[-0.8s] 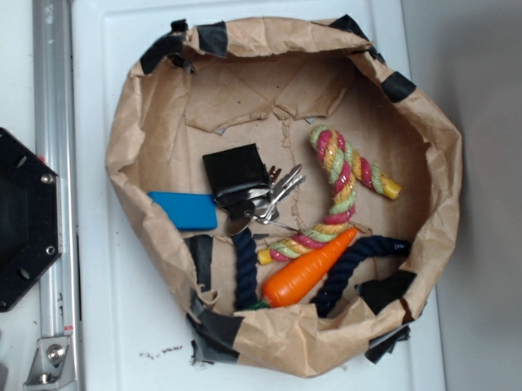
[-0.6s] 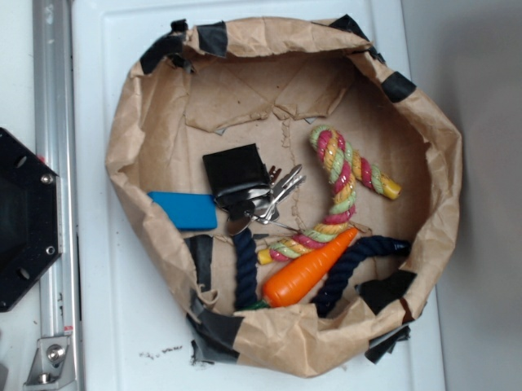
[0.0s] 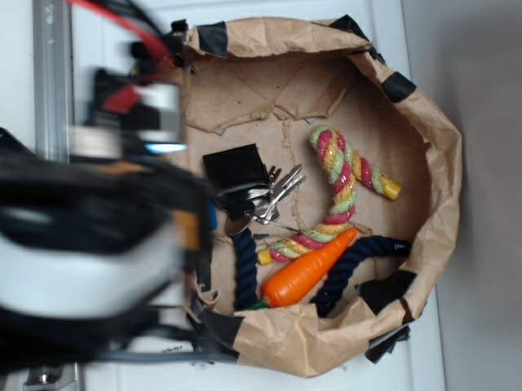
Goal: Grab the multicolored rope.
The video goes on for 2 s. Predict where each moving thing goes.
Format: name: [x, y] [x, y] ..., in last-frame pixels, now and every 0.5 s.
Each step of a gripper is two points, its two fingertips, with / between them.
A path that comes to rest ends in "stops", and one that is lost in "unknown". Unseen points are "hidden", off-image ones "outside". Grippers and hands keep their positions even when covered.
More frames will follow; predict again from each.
black robot gripper: [167, 138]/[167, 297] [277, 160]/[248, 276] [298, 163]/[276, 251] [319, 167]/[303, 226] [339, 171]/[330, 200]

